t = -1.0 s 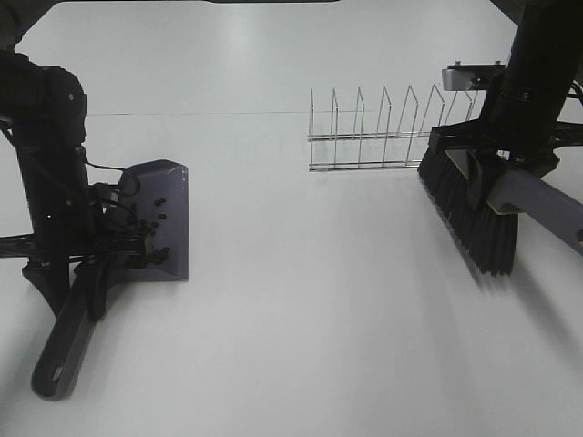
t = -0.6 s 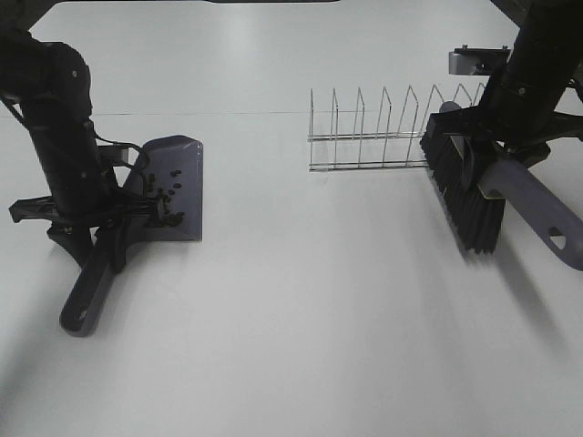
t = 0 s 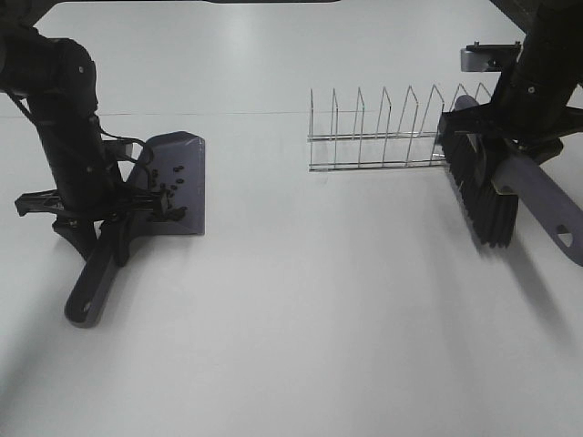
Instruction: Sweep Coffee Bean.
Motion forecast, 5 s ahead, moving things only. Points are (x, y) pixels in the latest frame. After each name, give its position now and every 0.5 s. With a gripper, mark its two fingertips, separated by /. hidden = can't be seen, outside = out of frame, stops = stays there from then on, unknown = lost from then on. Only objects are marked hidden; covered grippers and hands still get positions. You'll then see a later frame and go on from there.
grey hand brush with black bristles: (505, 178) (504, 180) (496, 174) (484, 164) (472, 153) (478, 161) (481, 165) stops
left gripper: (89, 261)/(121, 266) (89, 261)/(121, 266) (89, 261)/(121, 266) (89, 261)/(121, 266) (89, 261)/(121, 266) (89, 261)/(121, 266) (83, 262)/(128, 265) (73, 262)/(138, 264) (54, 230)/(130, 229) (15, 142)/(99, 145) outside
right gripper: (481, 187)/(522, 181) (481, 189)/(522, 183) (473, 182)/(512, 177) (461, 170)/(498, 166) (449, 159)/(483, 155) (430, 123)/(489, 120) outside outside outside outside outside

